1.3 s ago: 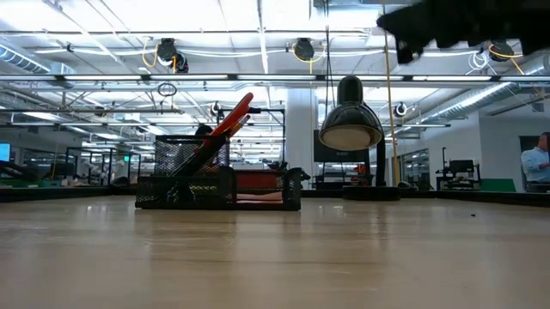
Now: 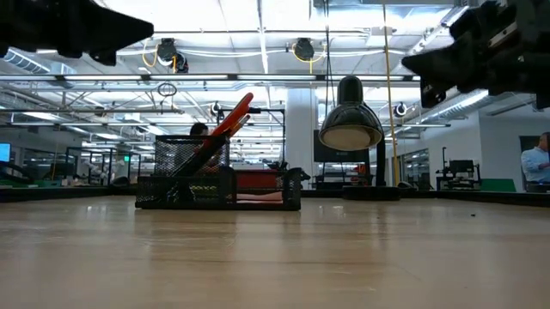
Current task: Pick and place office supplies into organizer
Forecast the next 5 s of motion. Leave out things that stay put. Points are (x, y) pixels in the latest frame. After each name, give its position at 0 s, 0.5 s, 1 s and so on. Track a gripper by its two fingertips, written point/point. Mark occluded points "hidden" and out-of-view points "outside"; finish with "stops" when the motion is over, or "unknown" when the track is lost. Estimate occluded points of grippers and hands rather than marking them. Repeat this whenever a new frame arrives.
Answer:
robot's left gripper: (152, 21)/(152, 21) (142, 53)/(142, 52) (144, 66)/(143, 64) stops
robot's right gripper: (402, 60)/(402, 60) (401, 112)/(401, 112) stops

